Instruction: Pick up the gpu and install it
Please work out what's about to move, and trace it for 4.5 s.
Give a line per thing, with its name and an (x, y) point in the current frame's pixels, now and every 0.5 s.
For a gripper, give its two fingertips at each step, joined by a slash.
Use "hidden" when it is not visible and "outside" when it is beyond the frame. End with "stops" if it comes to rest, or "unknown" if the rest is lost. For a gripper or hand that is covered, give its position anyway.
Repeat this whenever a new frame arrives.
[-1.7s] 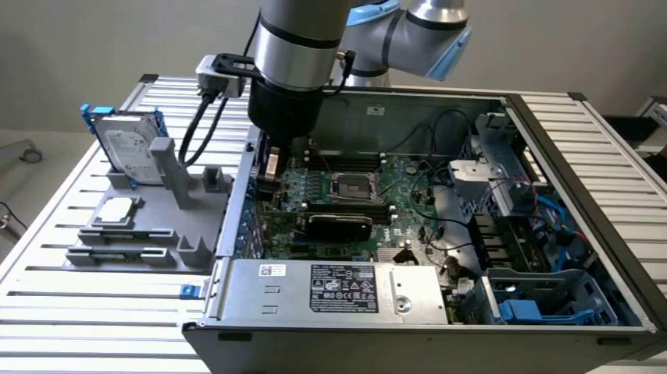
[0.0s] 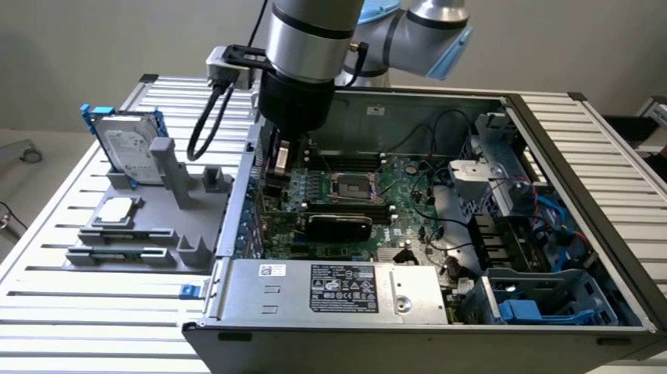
gripper: (273, 193)/(273, 193) (282, 193)/(282, 193) (297, 194)/(297, 195) (312, 195)/(312, 195) (323, 195)/(323, 195) stops

